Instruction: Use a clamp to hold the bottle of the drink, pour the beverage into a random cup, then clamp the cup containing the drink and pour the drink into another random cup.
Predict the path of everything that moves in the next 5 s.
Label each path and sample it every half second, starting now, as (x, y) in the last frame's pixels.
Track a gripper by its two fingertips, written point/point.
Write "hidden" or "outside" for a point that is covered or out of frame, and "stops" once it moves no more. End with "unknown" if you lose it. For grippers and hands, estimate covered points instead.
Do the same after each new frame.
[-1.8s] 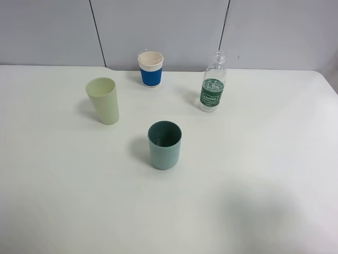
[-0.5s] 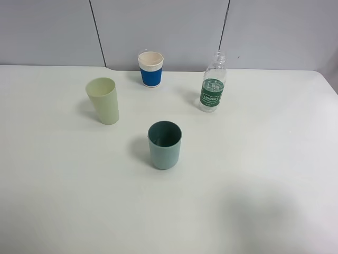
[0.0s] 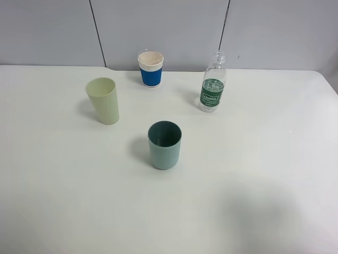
black robot gripper: outside outside outside (24, 154)/(4, 127) (62, 176)/(26, 146) (98, 184)/(67, 152) (108, 181)/(78, 149) (116, 178)/(88, 146) (128, 177)/(101, 144) (146, 176)/(121, 142) (158, 174)/(133, 140)

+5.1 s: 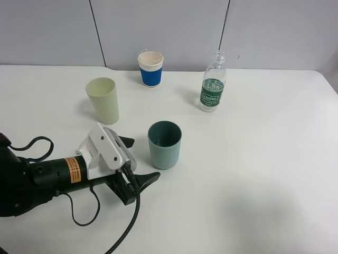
teal cup: (164, 145) (164, 145) (164, 145) (164, 145) (165, 145) (166, 144) (166, 143) (154, 135) (112, 117) (64, 105) (57, 99)
black robot gripper: (160, 174)/(134, 140) (170, 165)/(145, 131) (181, 157)/(156, 123) (183, 161)/(159, 128) (185, 164)/(162, 132) (184, 160)/(163, 133) (183, 158)/(164, 133) (173, 149)/(150, 126) (133, 128)/(101, 111) (86, 111)/(46, 106) (78, 108)/(36, 100)

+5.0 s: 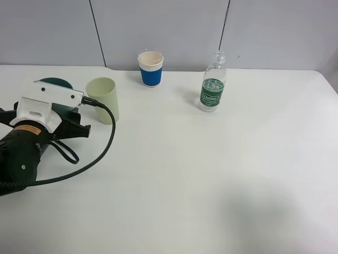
teal cup: (58, 99) (56, 94) (57, 79) (58, 71) (58, 67) (59, 64) (61, 58) (64, 55) stops
black robot gripper: (78, 108)/(36, 100) (77, 103)/(35, 93) (78, 90)/(39, 74) (78, 84)/(40, 63) (77, 82)/(40, 58) (76, 80)/(40, 52) (76, 77)/(43, 43) (75, 75)/(46, 37) (74, 76)/(48, 36) stops

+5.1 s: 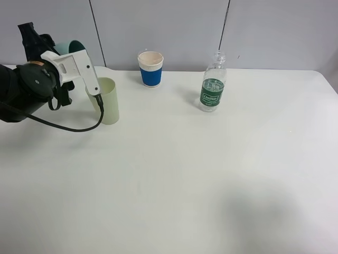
teal cup: (66, 54) (68, 54) (69, 52) (72, 51) (77, 50) (83, 44) (75, 50) (45, 57) (61, 77) (78, 98) (94, 118)
black robot gripper: (72, 77)/(50, 35) (71, 77)/(53, 34) (68, 76)/(56, 31) (67, 74)/(61, 30) (68, 71)/(69, 29) (68, 62)/(76, 21) (69, 73)/(64, 30) (54, 82)/(26, 42) (76, 99)/(46, 63) (97, 117)/(67, 85) (118, 134)/(87, 107)

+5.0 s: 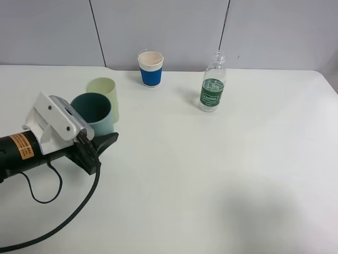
teal cup: (94, 118) (109, 129) (122, 133) (132, 123) (139, 128) (143, 133) stops
black robot gripper: (118, 134)/(87, 107) (130, 145)/(103, 118) (142, 149)/(118, 121) (152, 139)/(128, 112) (157, 143)/(137, 117) (161, 148)/(143, 122) (161, 152)/(142, 122) (159, 154)/(137, 120) (134, 137)/(102, 108) (100, 113)/(57, 90) (71, 83)/(18, 67)

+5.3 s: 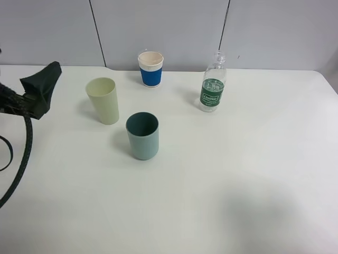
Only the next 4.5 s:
black robot gripper: (58, 63)/(0, 50) (49, 72)/(12, 45) (15, 72)/(0, 46) outside outside outside outside outside outside outside

